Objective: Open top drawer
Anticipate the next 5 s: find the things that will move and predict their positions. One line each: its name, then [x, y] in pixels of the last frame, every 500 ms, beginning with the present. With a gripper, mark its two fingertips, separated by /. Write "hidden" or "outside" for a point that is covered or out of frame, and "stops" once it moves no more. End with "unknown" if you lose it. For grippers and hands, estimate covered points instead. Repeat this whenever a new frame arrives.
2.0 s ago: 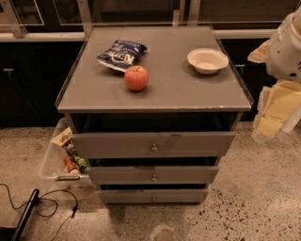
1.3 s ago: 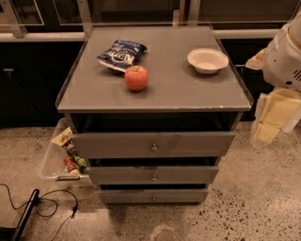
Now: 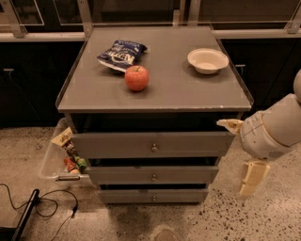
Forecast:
robot gripper: [217, 123]/[243, 196] [213, 126]/[236, 195] [210, 124]/[226, 189] [207, 120]/[216, 180] [206, 118]/[210, 175] [202, 118]/[205, 172] [193, 117]/[199, 171] [186, 121]/[196, 173] [183, 125]/[192, 168] [183, 130]/[188, 160] [183, 135]/[184, 153]

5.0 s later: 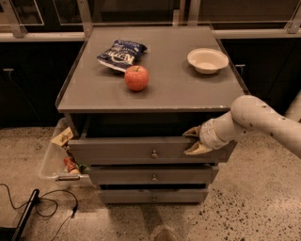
gray top drawer: [154, 132] [154, 132] [154, 132] [154, 134] [154, 135] [154, 137] [154, 137] [154, 137] [154, 139] [154, 141] [154, 141]
robot gripper: [183, 135]/[184, 153] [183, 135]/[185, 154] [184, 134]/[187, 157] [185, 137]/[187, 156] [186, 138]/[187, 155] [186, 140]/[188, 158] [187, 140]/[189, 158] [188, 141]/[190, 159] [189, 143]/[190, 161] [189, 146]/[191, 164] [189, 147]/[191, 165]

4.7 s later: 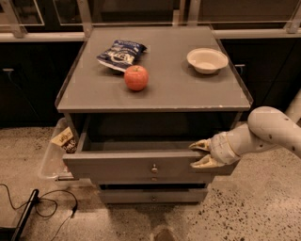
gray top drawer: [154, 142] [154, 141] [154, 144] [154, 149] [154, 150] [154, 150] [154, 150] [154, 152] [154, 162] [154, 171] [154, 170]
robot gripper: [189, 147]/[190, 165] [189, 146]/[191, 166] [190, 151]/[193, 171] [192, 159]/[196, 178] [191, 161]/[196, 179] [191, 161]/[196, 179] [192, 162]/[199, 185] [195, 164]/[202, 189] [203, 181]/[209, 197] [211, 195]/[216, 211] [211, 190]/[220, 215]

